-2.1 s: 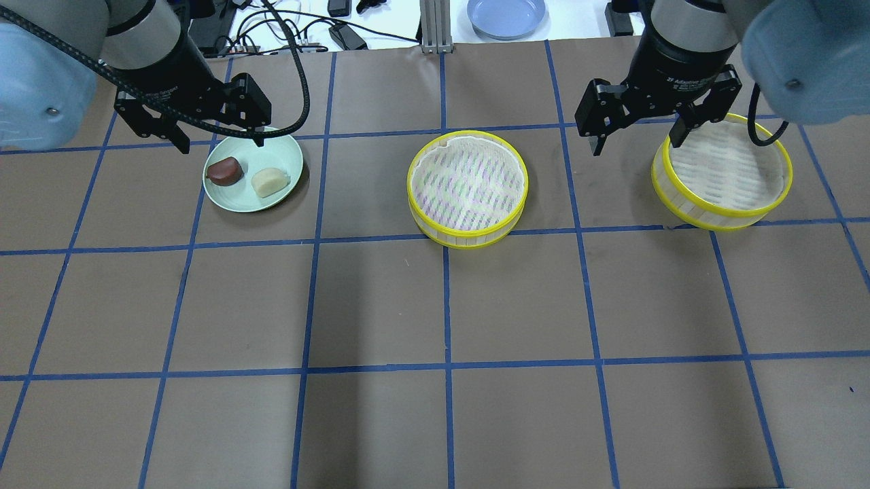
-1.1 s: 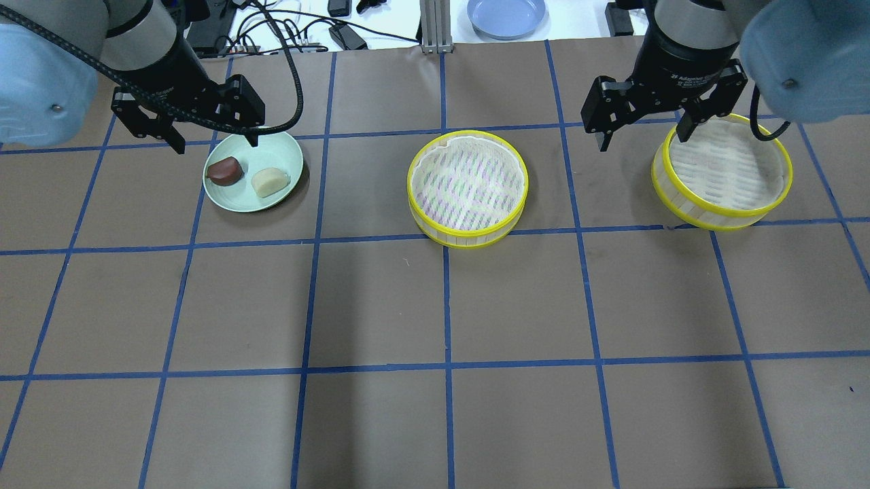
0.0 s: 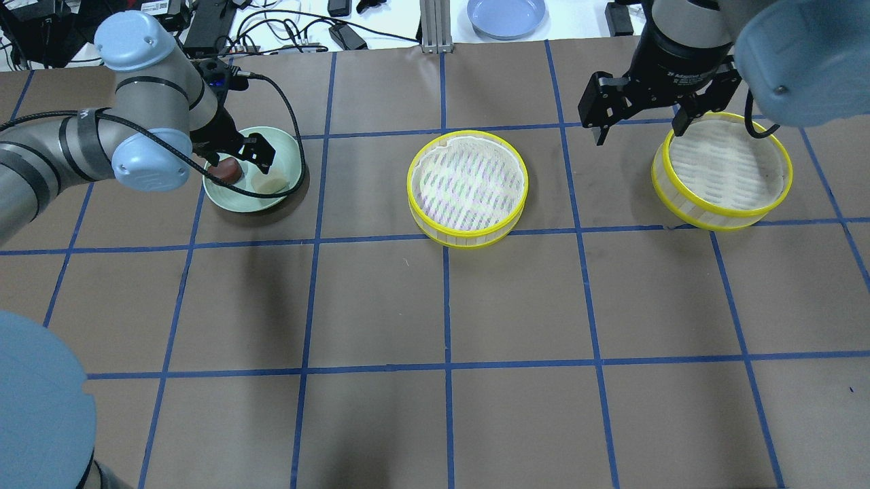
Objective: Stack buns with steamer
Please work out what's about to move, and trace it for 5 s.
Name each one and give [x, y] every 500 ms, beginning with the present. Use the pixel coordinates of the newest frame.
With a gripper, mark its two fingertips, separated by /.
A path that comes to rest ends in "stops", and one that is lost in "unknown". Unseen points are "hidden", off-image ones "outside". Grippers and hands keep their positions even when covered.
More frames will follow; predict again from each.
white bun: [270, 181] [270, 181] [267, 182] [266, 182] [279, 161] [317, 112] [370, 128] [426, 171] [427, 179] stops
robot's left gripper: [219, 163]/[266, 169] [241, 170]/[282, 175] [243, 174]/[274, 177] [260, 180]/[263, 180] [254, 139]/[257, 139] [323, 109]/[326, 108] [408, 120]/[409, 118] [428, 170]/[432, 166] [414, 170]/[446, 136] [307, 130]/[352, 107] [201, 130]/[252, 133]
robot's right gripper: [600, 138]/[672, 131] [598, 140]/[669, 133] [598, 144]/[668, 136] [600, 142]/[670, 134] [600, 141]/[670, 134] [600, 140]/[671, 134] [604, 137]/[675, 133] [601, 131]/[673, 130] [595, 128]/[666, 129] [614, 106]/[683, 105] [721, 94]/[781, 90]

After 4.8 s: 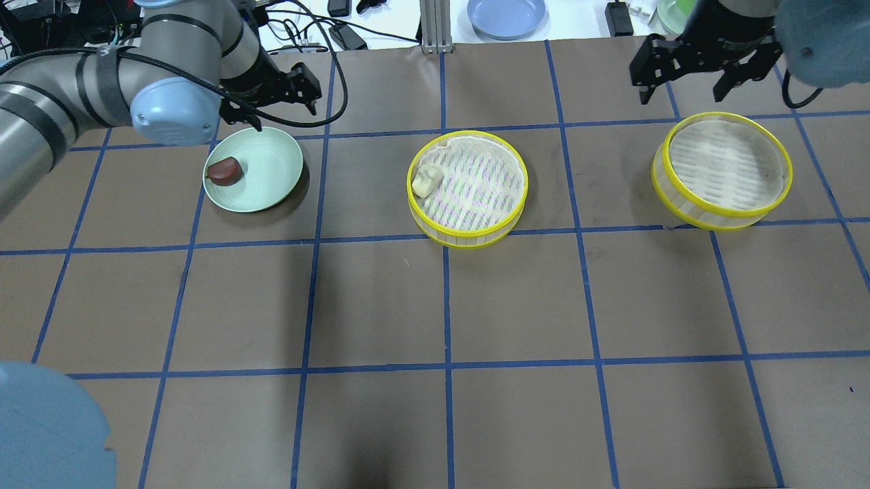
brown bun: [224, 171] [224, 171] [224, 171] [222, 173] [219, 169] [215, 156] [210, 144] [203, 141] [197, 147] [197, 153] [199, 155]
yellow-rimmed steamer tray: [722, 171] [722, 171] [722, 171] [721, 171] [721, 167] [722, 156] [656, 130] [575, 121] [499, 142] [461, 171] [463, 174]
robot's left gripper: [233, 127]/[284, 119] [186, 131]/[233, 141] [206, 148]/[247, 164] [214, 162]/[250, 179] [216, 167]/[228, 172] [215, 154]/[222, 154] [211, 135]/[216, 134] [198, 134]/[203, 132] [195, 145]/[200, 143] stops
robot's right gripper: [679, 91]/[744, 89] [750, 113]/[803, 108] [767, 144]/[808, 139] [764, 160]/[798, 155] [773, 162]/[783, 161] [783, 146]/[788, 146] [733, 120]/[737, 120] [624, 124]/[629, 125] [529, 164]/[533, 165] [522, 191]/[526, 192] [523, 187]/[528, 188]

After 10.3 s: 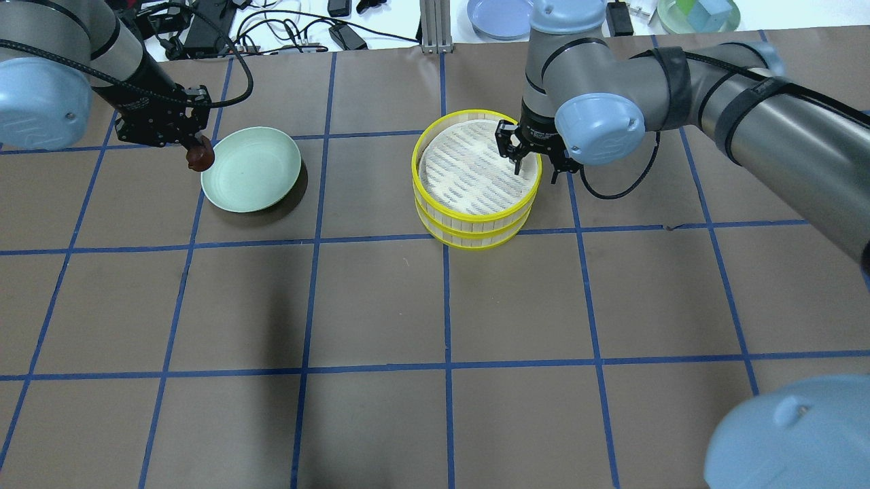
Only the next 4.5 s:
brown bun: [200, 156] [257, 141] [314, 125] [389, 127] [466, 134] [472, 137] [482, 144] [498, 138] stops
robot's left gripper: [197, 149]/[202, 147] [209, 141]/[214, 139] [290, 119]/[294, 115] [408, 115]/[412, 111] [444, 146]/[464, 126] [430, 154]/[471, 118] [420, 160]/[463, 126] [366, 136]/[415, 109] [233, 120]/[294, 108] [159, 141]/[227, 131]
robot's right gripper: [522, 169]/[553, 177] [545, 129]/[605, 141] [589, 127]/[666, 126] [624, 128]/[700, 118] [626, 129]/[701, 118] [628, 128]/[703, 117] [630, 127]/[706, 116] [630, 127]/[707, 116] [630, 125]/[707, 114] [631, 117]/[708, 106]

